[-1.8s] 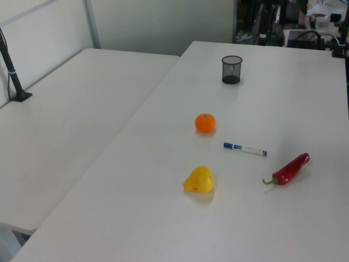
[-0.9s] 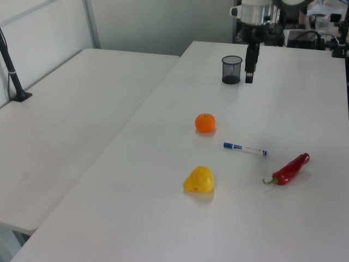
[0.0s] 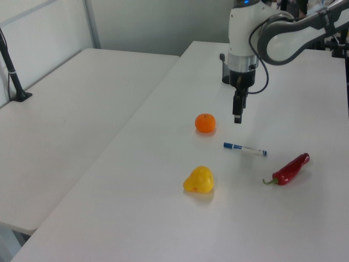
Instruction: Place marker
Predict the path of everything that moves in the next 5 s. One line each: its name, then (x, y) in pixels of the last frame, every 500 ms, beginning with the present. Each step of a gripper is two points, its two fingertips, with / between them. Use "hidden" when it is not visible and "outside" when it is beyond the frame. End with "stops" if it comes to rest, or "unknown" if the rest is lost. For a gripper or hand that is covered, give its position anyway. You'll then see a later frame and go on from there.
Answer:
blue and white marker: (245, 150) (245, 150) (245, 150) (245, 149) (245, 147) (244, 137) (247, 111) (252, 74) (249, 44) (243, 23) (239, 21)
gripper: (243, 108)/(239, 121) (241, 123)/(237, 137) (241, 137)/(239, 149) (241, 145)/(240, 152) (242, 147)/(241, 150) (239, 138)/(239, 141) (243, 113)/(242, 116) (248, 73)/(247, 75) (249, 39)/(247, 41) (240, 18)/(238, 19) (237, 19)/(235, 20)

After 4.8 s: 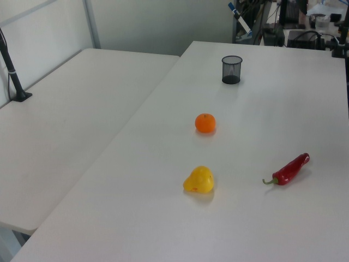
blue and white marker: (240, 19) (238, 24) (234, 35) (230, 46) (229, 49) (229, 65) (233, 65) stops
gripper: (239, 17)/(236, 18) (237, 21)/(235, 22) (233, 33)/(231, 34) (230, 44)/(227, 45) (229, 47)/(227, 48) (232, 46)/(224, 50) (236, 43)/(222, 50) (239, 33)/(224, 39) (251, 28)/(237, 33) (264, 36)/(251, 42) (263, 39)/(251, 47)

